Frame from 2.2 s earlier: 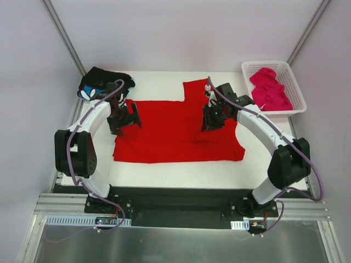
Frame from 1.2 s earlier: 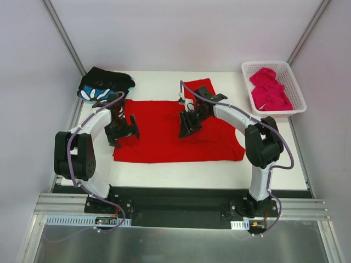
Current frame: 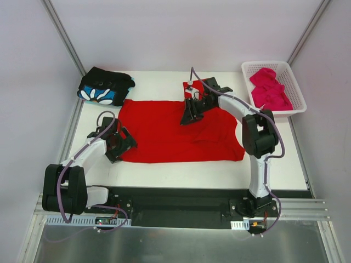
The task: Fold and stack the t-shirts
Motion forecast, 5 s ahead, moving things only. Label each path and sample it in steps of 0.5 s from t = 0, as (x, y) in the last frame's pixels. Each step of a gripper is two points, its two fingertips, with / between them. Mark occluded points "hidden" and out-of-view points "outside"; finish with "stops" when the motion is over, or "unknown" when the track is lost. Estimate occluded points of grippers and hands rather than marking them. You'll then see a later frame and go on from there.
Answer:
robot's left gripper: (122, 158)/(136, 147) (123, 159)/(137, 148) (123, 160)/(137, 148) (116, 145)/(133, 136) (136, 133)/(155, 133) (162, 131)/(179, 139) (189, 127)/(202, 135) (199, 138)/(211, 146) (192, 133)/(204, 144) (189, 131)/(200, 141) (184, 127)/(197, 136)
robot's right gripper: (181, 124)/(184, 125) (183, 139)/(186, 140) (184, 141)/(185, 141) (192, 137)/(196, 136) (220, 133)/(225, 134) (225, 140)/(230, 141) (231, 145)/(236, 147) (234, 146)/(239, 147) (234, 146)/(239, 147) (232, 147)/(237, 148) (231, 148)/(236, 149)

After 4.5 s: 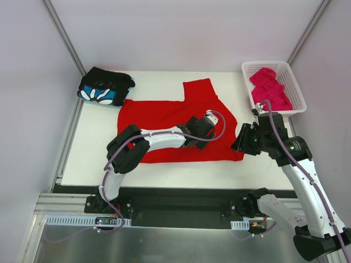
robot's left gripper: (189, 131)/(200, 142) (184, 128)/(197, 137) (181, 126)/(194, 133) (177, 121)/(191, 128) (174, 117)/(188, 123) (174, 116)/(188, 122) (173, 116)/(187, 122) (172, 115)/(186, 121) (171, 112)/(186, 117) (176, 118)/(191, 123) (200, 131)/(214, 138)
robot's right gripper: (232, 147)/(237, 148) (231, 148)/(236, 149) (229, 151)/(233, 152) (226, 154)/(229, 155) (217, 156)/(219, 157) (211, 143)/(213, 144) (222, 149)/(222, 149) (222, 153)/(222, 153) (227, 156)/(227, 156) (233, 162)/(233, 162) (234, 163)/(234, 163)

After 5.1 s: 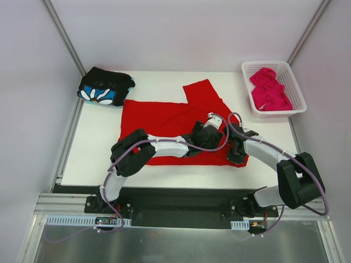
robot's left gripper: (200, 133)/(213, 141) (198, 134)/(212, 142) (192, 129)/(205, 136) (184, 119)/(198, 126) (176, 112)/(191, 117) (151, 120)/(169, 122) (135, 158)/(153, 156) (133, 160)/(152, 158) (131, 159)/(150, 155) (120, 159)/(138, 152) (148, 135)/(166, 129)
robot's right gripper: (234, 162)/(234, 162) (234, 162)/(234, 162) (235, 163)/(235, 163) (235, 163)/(235, 163) (235, 163)/(235, 163) (234, 162)/(234, 162) (215, 144)/(215, 144) (205, 144)/(205, 144) stops

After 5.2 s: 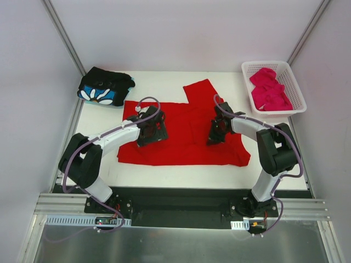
robot's left gripper: (146, 144)/(164, 138) (133, 159)/(151, 153) (126, 161)/(144, 154) (142, 150)/(159, 145) (129, 158)/(147, 153) (117, 161)/(133, 153) (117, 153)/(133, 144) (106, 157)/(119, 146) (108, 149)/(120, 141) (117, 142)/(121, 138) (118, 144)/(123, 139)

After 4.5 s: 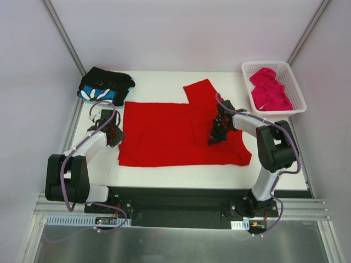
robot's left gripper: (117, 142)/(121, 138) (118, 144)/(123, 139) (116, 145)/(120, 142) (119, 145)/(120, 145) (118, 136)/(118, 136) (117, 140)/(117, 139) (117, 147)/(117, 146) (116, 146)/(116, 146) (118, 142)/(118, 141) (114, 145)/(126, 138) (120, 142)/(137, 133)

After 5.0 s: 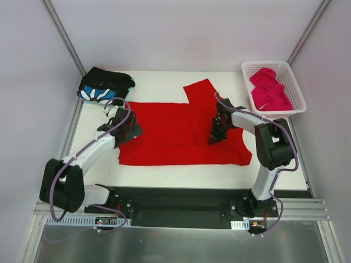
robot's left gripper: (121, 141)/(138, 132) (129, 142)/(141, 135) (131, 147)/(138, 142) (133, 147)/(135, 145) (129, 140)/(132, 138) (131, 141)/(133, 140) (134, 147)/(137, 145) (136, 144)/(136, 144) (136, 138)/(136, 138) (136, 141)/(137, 141) (122, 154)/(128, 151)

